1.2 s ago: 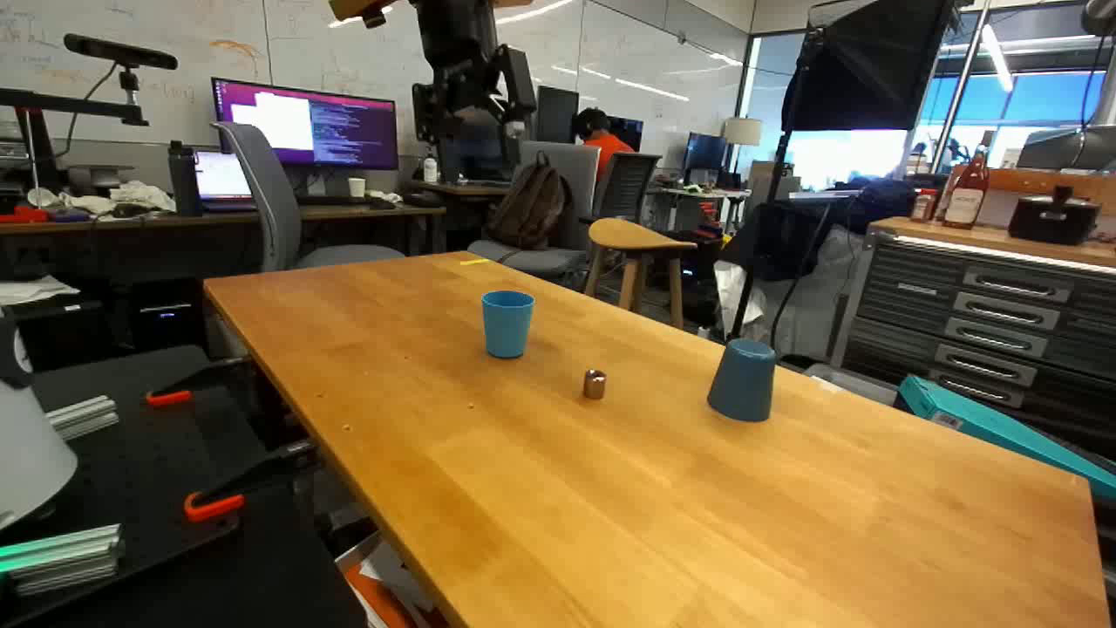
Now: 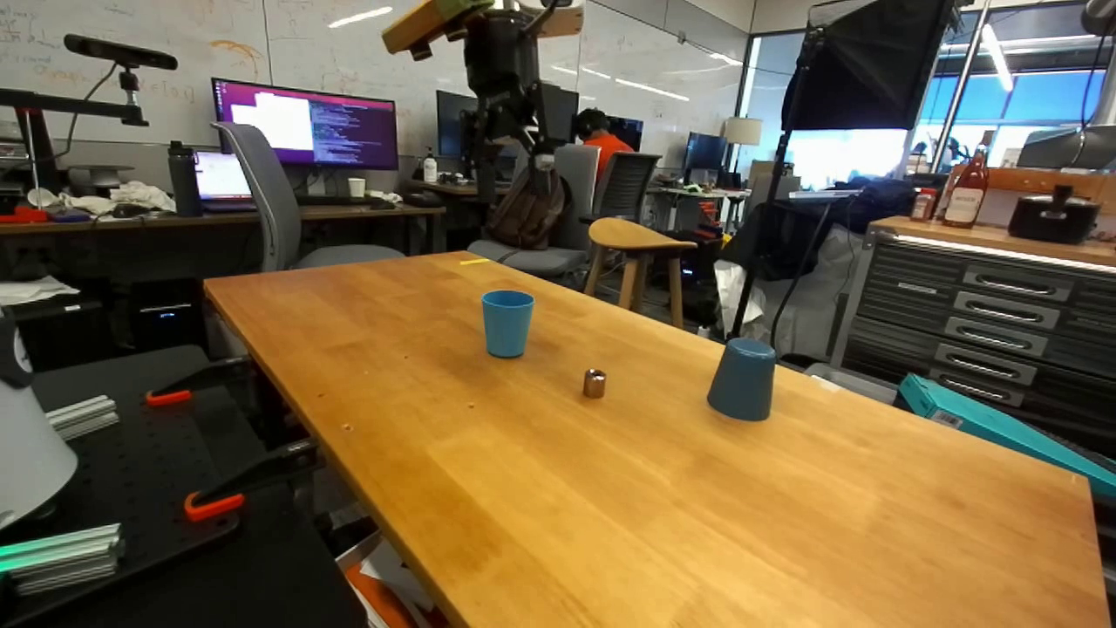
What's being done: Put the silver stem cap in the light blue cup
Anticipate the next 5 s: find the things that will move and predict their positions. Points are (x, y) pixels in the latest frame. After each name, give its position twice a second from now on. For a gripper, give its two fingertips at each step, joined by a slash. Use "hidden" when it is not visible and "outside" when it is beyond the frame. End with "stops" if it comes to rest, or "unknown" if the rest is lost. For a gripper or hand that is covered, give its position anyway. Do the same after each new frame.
silver stem cap: (595, 384) (595, 384) (595, 384) (595, 384) (594, 382) (591, 368) (574, 326) (546, 267) (525, 285) (511, 292) (504, 288)
gripper: (540, 195)/(490, 202) (622, 299)/(585, 287) (642, 382)/(617, 358) (608, 398)/(592, 371) (596, 398)/(588, 380) (593, 392)/(589, 383) (589, 320)/(584, 312) (550, 272)/(544, 265) (515, 303)/(510, 295) (514, 306)/(510, 298) (505, 300)/(501, 292)

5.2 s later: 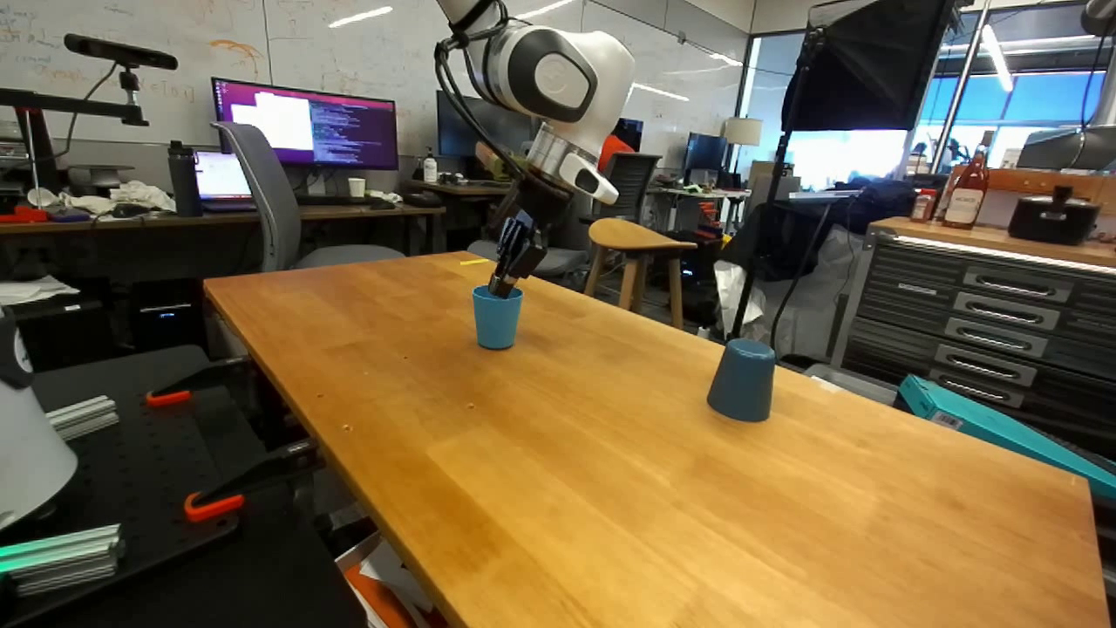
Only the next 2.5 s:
gripper: (501, 297)/(496, 289) (503, 287)/(498, 279) (499, 299)/(494, 289) (503, 294)/(501, 291) (538, 254)/(538, 254) (569, 201)/(551, 196)

